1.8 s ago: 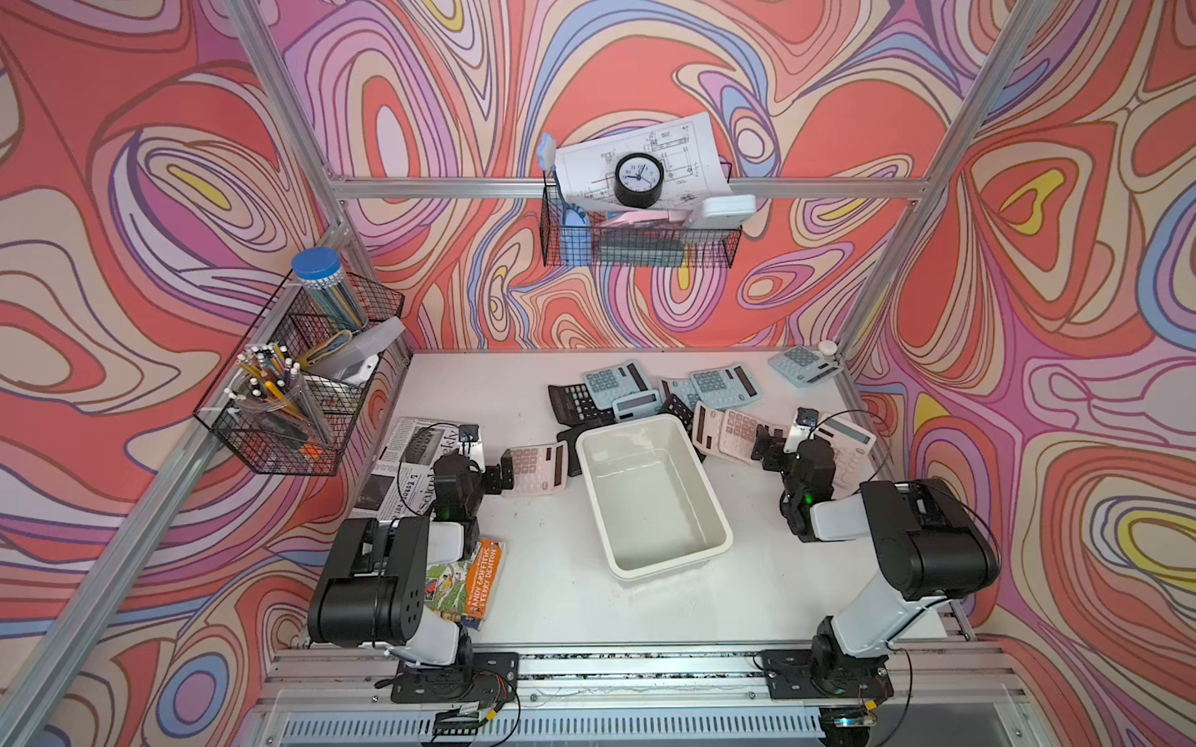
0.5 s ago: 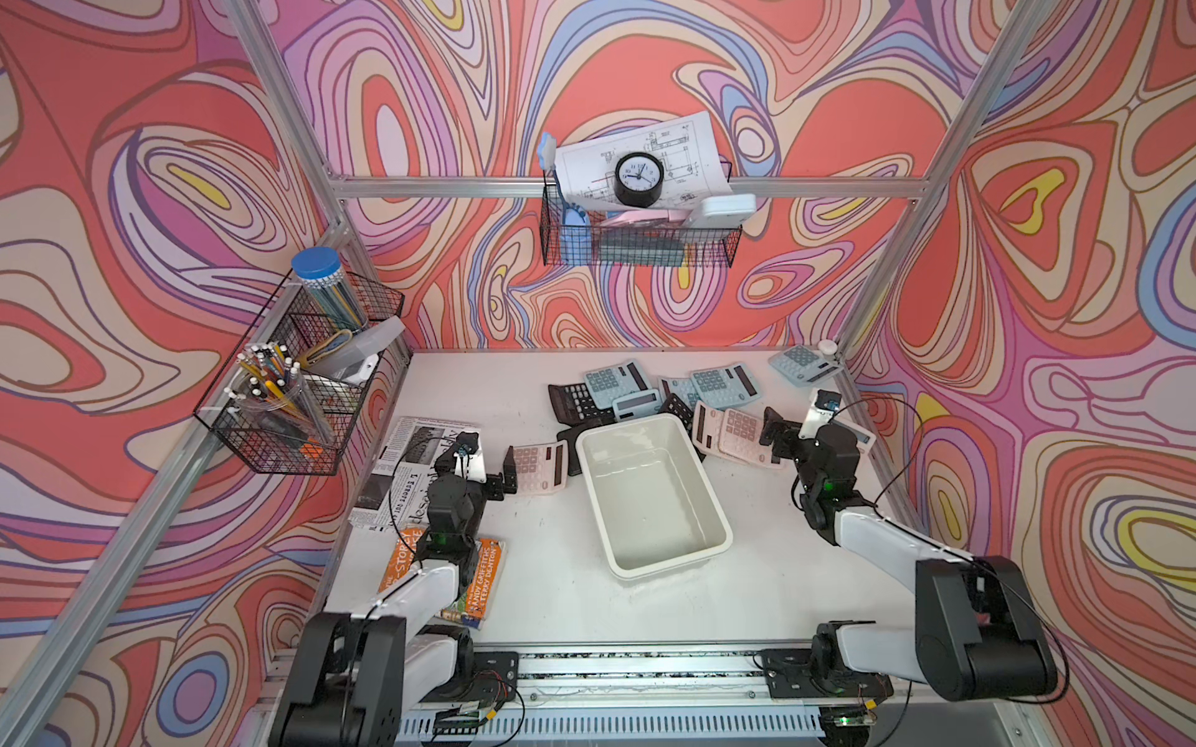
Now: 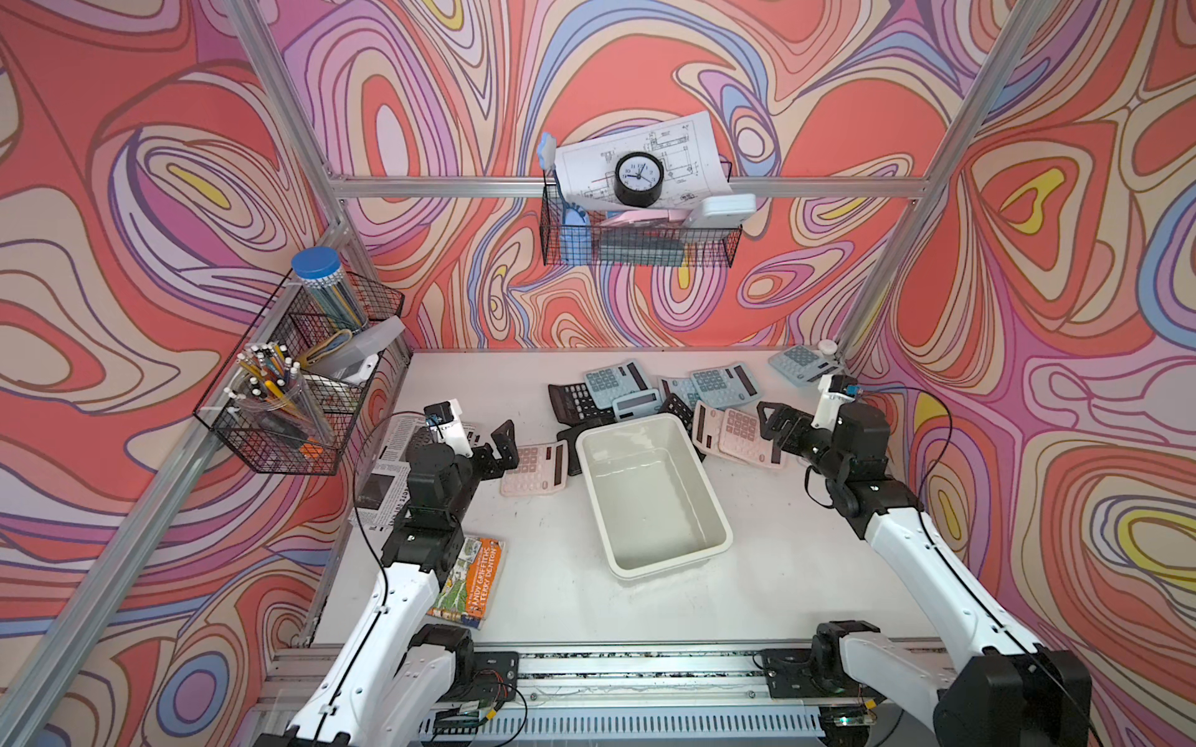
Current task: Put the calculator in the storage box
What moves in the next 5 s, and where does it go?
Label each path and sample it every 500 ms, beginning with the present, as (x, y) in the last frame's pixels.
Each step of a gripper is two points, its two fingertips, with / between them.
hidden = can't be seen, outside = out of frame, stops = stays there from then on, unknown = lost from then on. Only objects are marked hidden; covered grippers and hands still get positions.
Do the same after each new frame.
pink calculator: (534, 469) (534, 469) (534, 469) (534, 469) hidden (538, 471) (540, 471) (543, 469) (545, 466) (553, 462) (562, 457)
robot's left gripper: (465, 432)/(512, 424) (511, 475)/(540, 452) (571, 505)/(601, 485) (603, 480)/(632, 461) (577, 463)/(617, 449) (524, 468)/(573, 462) (535, 474)/(574, 476) (545, 479)/(568, 482) (550, 470)/(552, 470) (556, 455)/(558, 456) (567, 432)/(569, 432)
robot's right gripper: (761, 406)/(800, 420) (744, 430)/(774, 446) (720, 457)/(741, 472) (702, 466)/(723, 481) (713, 456)/(739, 471) (717, 453)/(745, 469) stops

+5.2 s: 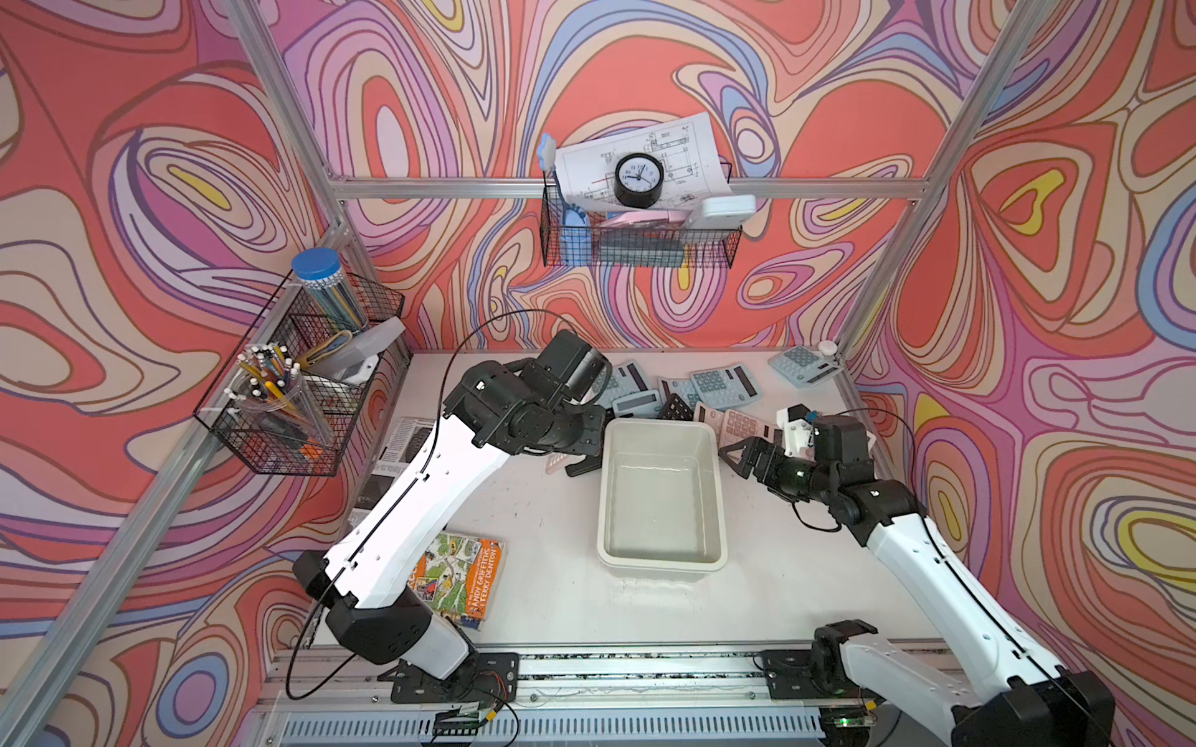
pink calculator: (566, 456) (619, 476) (643, 497) hidden hidden hidden (658, 497) stops
robot's left gripper: (584, 434)/(586, 434) (635, 457)/(637, 457) (656, 476)/(658, 476) (667, 487)/(669, 487) (671, 494)/(672, 495) (670, 493)/(682, 497) (671, 481)/(697, 487) (605, 450)/(659, 460) (575, 488)/(627, 495) (561, 487)/(610, 484) (557, 481)/(604, 474)
robot's right gripper: (721, 452)/(753, 471) (743, 457)/(780, 480) (751, 459)/(791, 484) (749, 461)/(789, 485) (746, 461)/(787, 485) (745, 462)/(786, 486) (746, 462)/(788, 485) (750, 449)/(793, 472) (751, 443)/(793, 462) (765, 439)/(800, 459) (770, 447)/(795, 467)

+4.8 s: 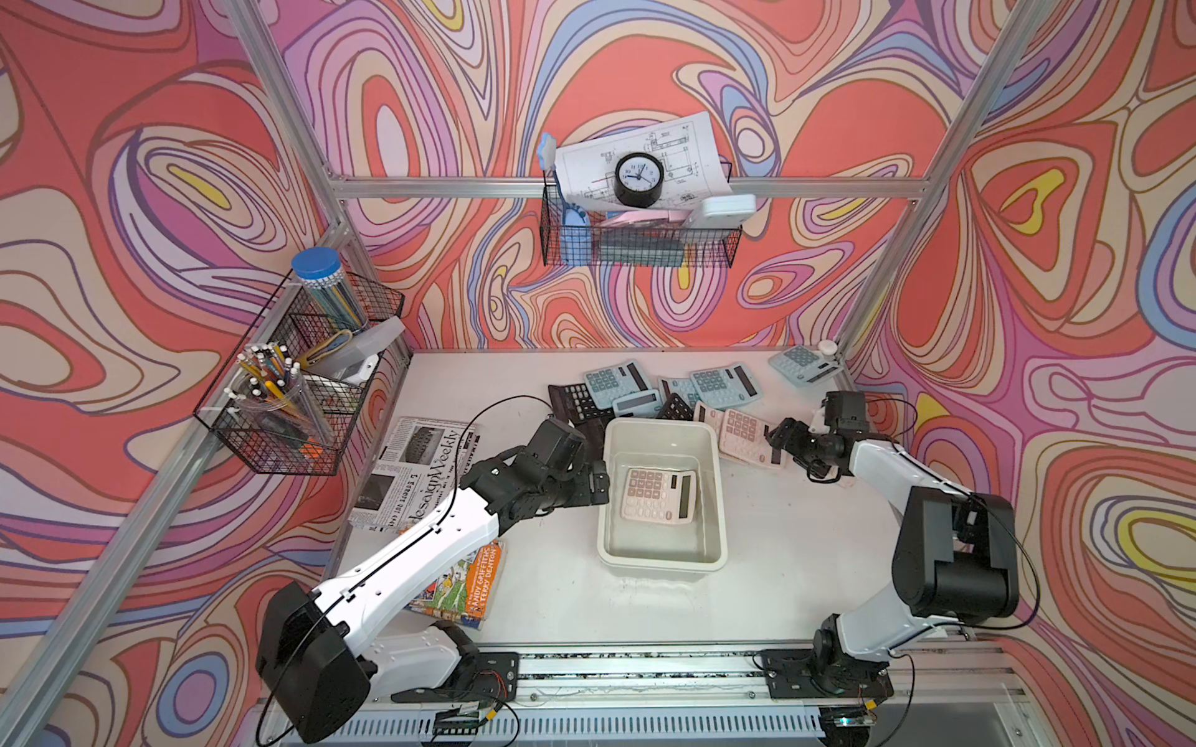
pink calculator: (749, 439) (749, 439) (749, 439) (748, 433) (751, 423) (770, 396) (730, 423) (691, 456) (663, 499) (656, 529) (651, 539)
robot's left gripper: (560, 486)/(608, 482) (563, 482)/(609, 477) (548, 487)/(592, 479) (550, 491)/(594, 482) (550, 490)/(594, 480) (548, 487)/(593, 477) (546, 490)/(591, 480) (543, 489)/(587, 479) (539, 491)/(584, 480) stops
robot's right gripper: (769, 438)/(798, 458) (762, 451)/(785, 470) (755, 440)/(772, 459) (761, 454)/(770, 464) (769, 447)/(771, 450) (792, 421)/(794, 424) (771, 445)/(774, 448) (707, 463)/(712, 467) (694, 502)/(699, 505) (678, 531)/(683, 534) (670, 542)/(675, 545)

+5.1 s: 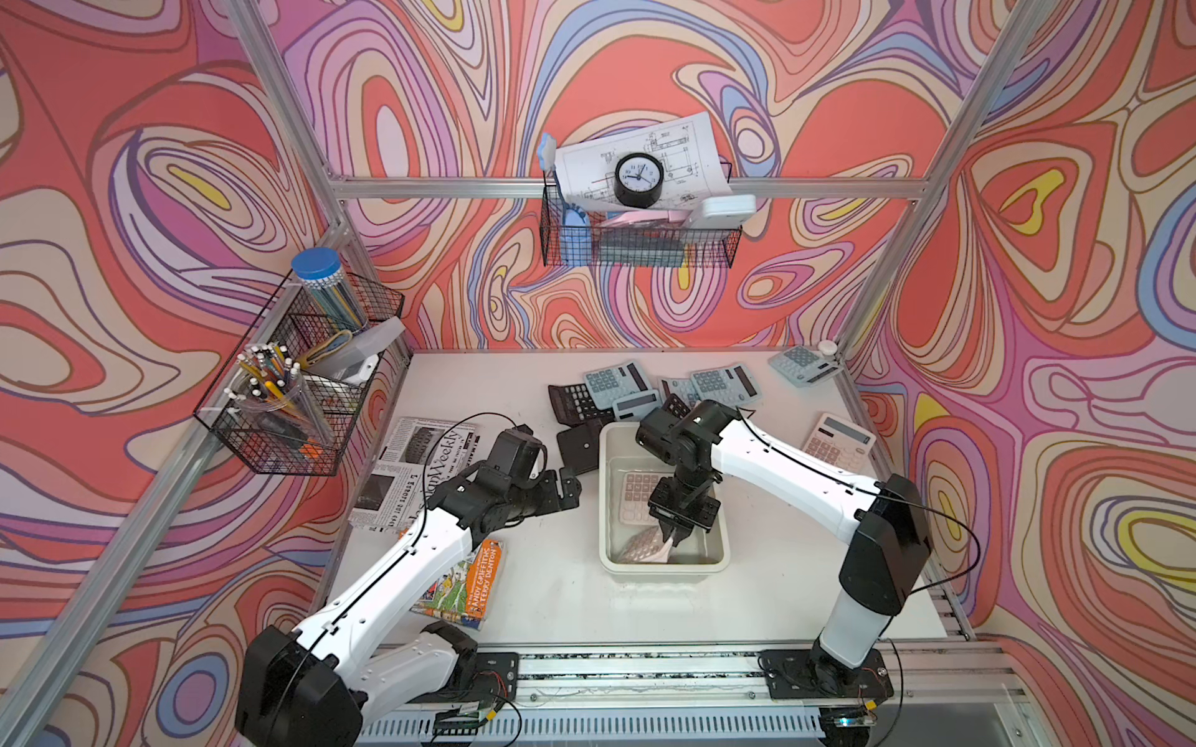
black calculator: (577, 402) (577, 402) (577, 402) (577, 402) (577, 402) (577, 402) (577, 402) (577, 402) (577, 402) (572, 402) (559, 418)
robot's left gripper: (534, 498)/(579, 487) (534, 497)/(579, 486) (533, 498)/(578, 487) (531, 506)/(576, 494) (553, 523)/(592, 504) (559, 499)/(597, 479) (534, 462)/(570, 441) (540, 434)/(572, 414) (559, 420)/(569, 413) (565, 415)/(566, 414) (550, 400)/(551, 399)
robot's right gripper: (669, 542)/(675, 544) (674, 541)/(687, 546) (679, 518)/(705, 529) (684, 469)/(734, 480) (688, 478)/(739, 482) (675, 482)/(719, 489) (668, 479)/(711, 487) (691, 470)/(736, 479) (699, 478)/(745, 486) (703, 477)/(749, 485) (711, 474)/(757, 484)

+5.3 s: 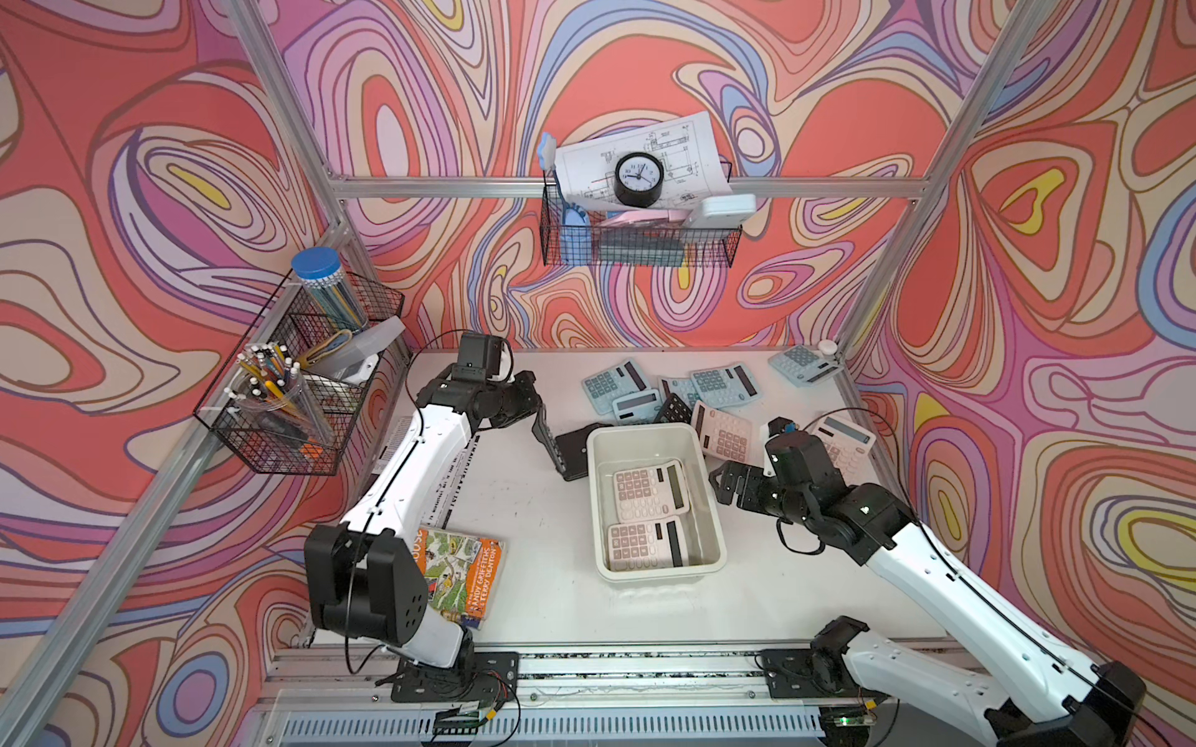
black calculator: (548, 437) (523, 508) (523, 508) (523, 508) (523, 508) (523, 508) (523, 508) (521, 508) (518, 504) stops
robot's left gripper: (541, 401)/(542, 400) (524, 421)/(525, 421) (511, 478)/(538, 467) (517, 459)/(557, 447) (497, 477)/(535, 459) (481, 480)/(514, 456) (490, 477)/(520, 452) stops
robot's right gripper: (713, 477)/(760, 488) (711, 475)/(757, 487) (708, 477)/(753, 489) (698, 461)/(738, 472) (611, 471)/(644, 469) (505, 502)/(543, 495) (522, 525)/(561, 519) (531, 524)/(570, 526) (512, 508)/(541, 522) (521, 479)/(542, 495) (530, 488)/(555, 506)

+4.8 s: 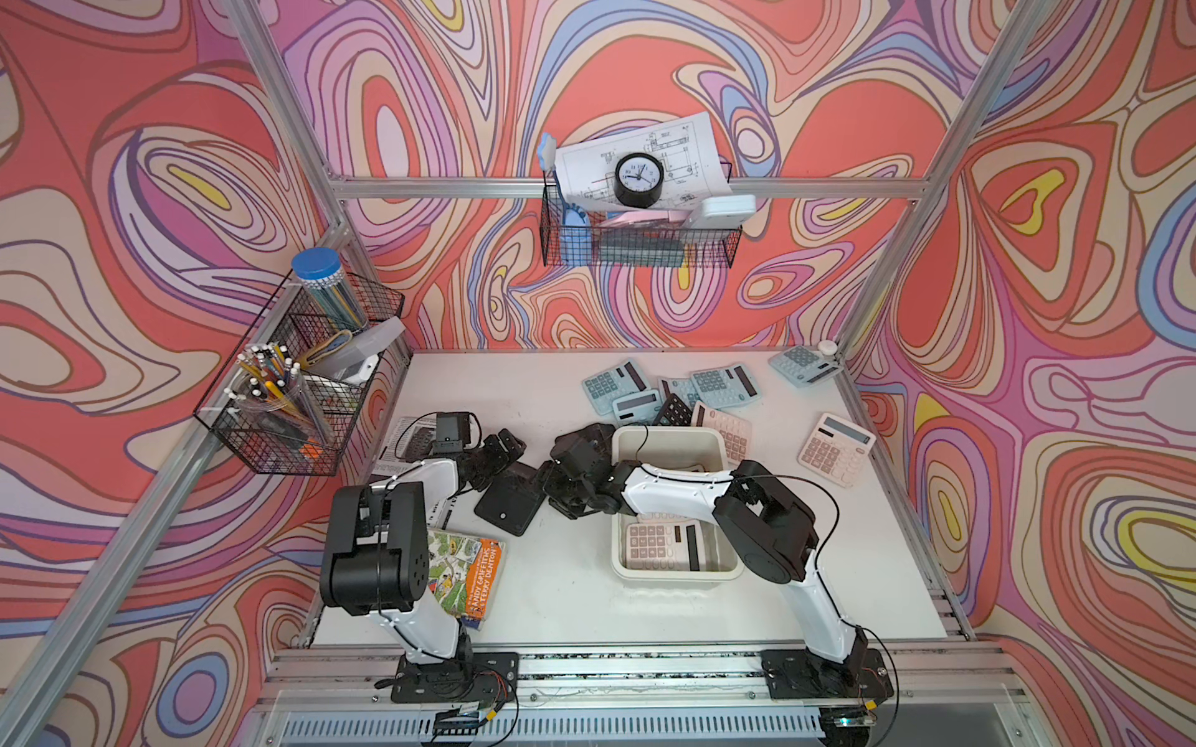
black calculator: (512, 499) (511, 499) (514, 498) (519, 495) (524, 498) (524, 502) (521, 517) (516, 510) (521, 499) (529, 482) (566, 450)
robot's left gripper: (499, 472)/(525, 448) (499, 472)/(526, 448) (497, 477)/(524, 452) (501, 479)/(524, 452) (508, 477)/(526, 448) (506, 479)/(523, 449) (490, 508)/(516, 476) (494, 499)/(519, 469) (508, 490)/(527, 461) (482, 480)/(510, 445) (489, 469)/(520, 431)
robot's right gripper: (527, 483)/(550, 501) (520, 482)/(543, 501) (525, 474)/(543, 491) (530, 468)/(548, 483) (538, 483)/(555, 495) (537, 486)/(554, 496) (523, 484)/(551, 498) (513, 497)/(541, 510) (513, 493)/(524, 499) (518, 477)/(529, 478) (558, 455)/(571, 447)

